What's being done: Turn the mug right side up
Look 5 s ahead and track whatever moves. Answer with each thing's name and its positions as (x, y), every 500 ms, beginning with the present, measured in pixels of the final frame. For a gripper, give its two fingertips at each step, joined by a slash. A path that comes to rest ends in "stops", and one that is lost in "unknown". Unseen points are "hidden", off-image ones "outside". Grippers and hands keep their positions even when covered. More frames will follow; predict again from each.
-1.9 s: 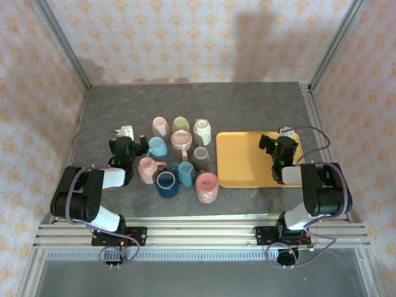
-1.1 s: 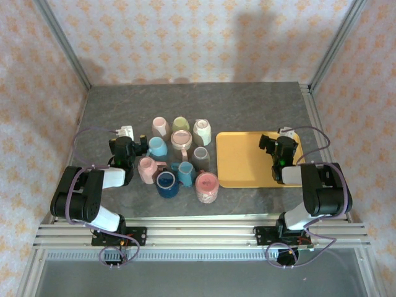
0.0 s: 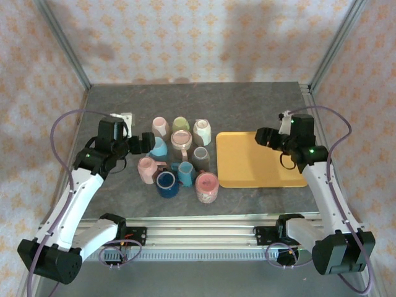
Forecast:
pink mug: (149, 170) (149, 170) (149, 170) (148, 170) (148, 170) (145, 169) (138, 167) (131, 166) stops
robot's left gripper: (128, 138)/(150, 137) (128, 161)/(147, 157) (144, 172)/(150, 168) (154, 167)/(154, 167) (155, 167)/(155, 167) (145, 167)/(145, 167) (129, 170)/(130, 170) (119, 171)/(129, 164) (130, 180)/(140, 172) (132, 174)/(138, 168) (132, 174)/(138, 169)
robot's right gripper: (259, 134)/(273, 137) (251, 147)/(263, 150) (242, 152)/(253, 152) (241, 151)/(251, 151) (241, 151)/(251, 151) (241, 151)/(251, 151) (237, 158)/(245, 155) (236, 161)/(243, 155) (235, 159)/(243, 154) stops

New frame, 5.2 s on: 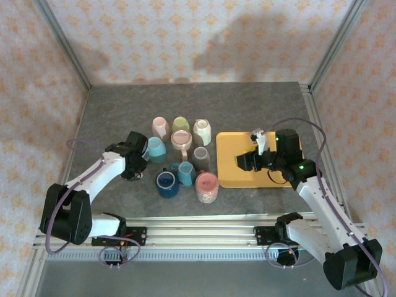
pink mug: (128, 165) (127, 165) (126, 163) (124, 161) (136, 134) (147, 107) (171, 95) (190, 85) (192, 84) (194, 83) (195, 86)
robot's left gripper: (133, 174)/(138, 169) (132, 172)/(135, 169) (132, 172)/(134, 170) (130, 169)/(132, 166) (134, 146)/(135, 143) (152, 113)/(153, 110) (185, 92)/(186, 89) (195, 92)/(196, 89) (197, 90)/(198, 87) (199, 90)/(199, 87) (197, 98)/(200, 88)
robot's right gripper: (235, 158)/(243, 153) (235, 158)/(243, 153) (236, 158)/(243, 153) (236, 154)/(243, 153) (234, 132)/(240, 137) (227, 112)/(228, 124) (208, 99)/(206, 111) (208, 89)/(205, 100) (206, 89)/(203, 97) (205, 90)/(204, 93) (203, 94)/(202, 96)

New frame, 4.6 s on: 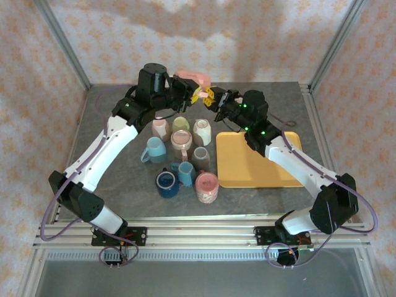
pink mug: (194, 83) (195, 86) (212, 96) (239, 109) (270, 126) (290, 137) (293, 137) (293, 132) (292, 128) stops
robot's left gripper: (199, 91)/(200, 88) (197, 99)/(200, 87) (183, 105)/(189, 92) (180, 113)/(189, 106) (183, 126)/(194, 125) (189, 131)/(199, 136) (191, 132)/(200, 137) (189, 134)/(199, 139) (188, 133)/(198, 138) stops
robot's right gripper: (205, 90)/(204, 93) (204, 94)/(203, 96) (215, 100)/(216, 103) (246, 114)/(248, 115) (277, 132)/(280, 133) (295, 140)/(297, 141) (294, 140)/(297, 141) (295, 137)/(297, 138) (293, 130)/(295, 131) stops

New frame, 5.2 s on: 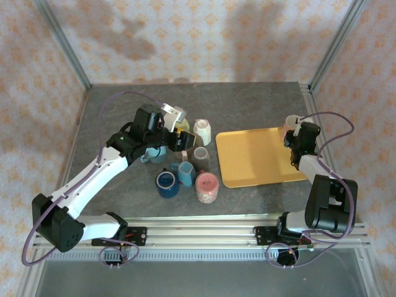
light blue mug: (155, 150) (155, 150) (155, 150) (155, 150) (155, 150) (155, 150) (155, 150) (155, 150) (156, 150) (157, 149) (158, 141)
robot's left gripper: (184, 131)/(195, 137) (183, 133)/(193, 139) (174, 138)/(186, 144) (150, 155)/(166, 157) (131, 148)/(143, 154) (133, 151)/(140, 159) (138, 150)/(144, 158) (141, 151)/(146, 158) (145, 154)/(149, 159) (147, 155)/(148, 156) (147, 148)/(148, 150)
robot's right gripper: (292, 133)/(296, 134) (292, 136)/(301, 138) (297, 133)/(310, 138) (257, 149)/(268, 152) (247, 152)/(256, 153) (234, 146)/(241, 150) (232, 141)/(238, 146) (232, 140)/(238, 145) (232, 138)/(238, 142) stops

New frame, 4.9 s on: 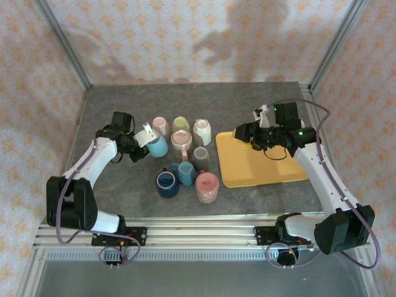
light blue mug: (157, 145) (164, 121) (171, 93) (177, 74) (184, 67) (190, 62) (191, 62) (193, 62) (195, 63) (197, 63) (208, 77)
robot's left gripper: (146, 150)/(148, 152) (149, 134)/(151, 136) (167, 106)/(169, 108) (178, 89)/(180, 89) (191, 83)/(192, 82) (194, 78)/(195, 78) (196, 79)/(197, 78) (196, 77)/(197, 77) (194, 81)/(198, 80) (194, 84)/(199, 83) (190, 92)/(198, 92)
robot's right gripper: (233, 136)/(239, 140) (233, 131)/(239, 135) (226, 122)/(230, 126) (215, 114)/(217, 117) (207, 98)/(207, 103) (208, 87)/(207, 92) (205, 81)/(204, 84) (202, 80)/(202, 81) (201, 81)/(201, 82) (208, 80)/(208, 80) (215, 91)/(216, 91)

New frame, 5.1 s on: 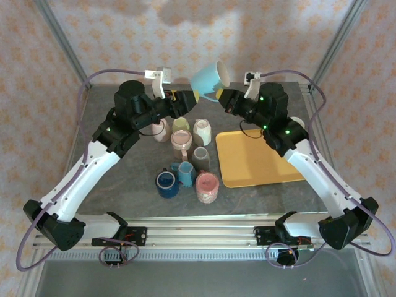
light blue mug: (210, 80) (239, 104) (257, 121) (264, 130) (268, 131) (270, 131) stops
robot's left gripper: (189, 92)/(197, 93) (184, 102)/(195, 106) (184, 110)/(194, 114) (184, 117)/(194, 121) (185, 126)/(195, 130) (187, 127)/(196, 131) (187, 127)/(196, 131) (185, 127)/(195, 131) (173, 127)/(184, 128) (147, 128)/(160, 125) (161, 146)/(173, 144)
robot's right gripper: (219, 93)/(220, 93) (244, 113)/(245, 113) (261, 127)/(263, 127) (267, 136)/(268, 135) (273, 136)/(274, 136) (273, 136)/(275, 136) (276, 136)/(277, 135) (273, 135)/(283, 135) (267, 132)/(279, 133) (253, 128)/(264, 132) (253, 136)/(264, 141)

